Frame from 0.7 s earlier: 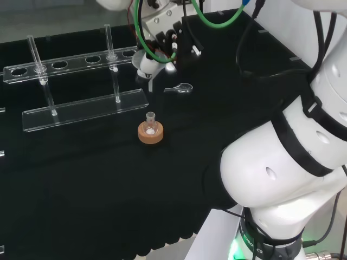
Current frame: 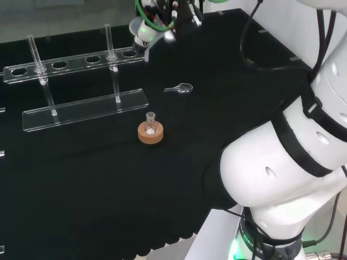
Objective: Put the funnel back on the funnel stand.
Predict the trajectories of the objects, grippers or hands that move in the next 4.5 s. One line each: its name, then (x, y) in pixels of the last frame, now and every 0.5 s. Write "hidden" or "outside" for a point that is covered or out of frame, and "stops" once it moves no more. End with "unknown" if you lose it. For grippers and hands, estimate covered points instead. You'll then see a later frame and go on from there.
translucent plastic funnel: (144, 36) (139, 25) (136, 21) (135, 25) (134, 30) (134, 34) (133, 37) (131, 40) (129, 47) (129, 51)
robot's hand: (148, 34) (142, 17) (140, 17) (135, 19) (133, 26) (136, 31) (133, 36) (127, 37) (124, 40) (126, 34)

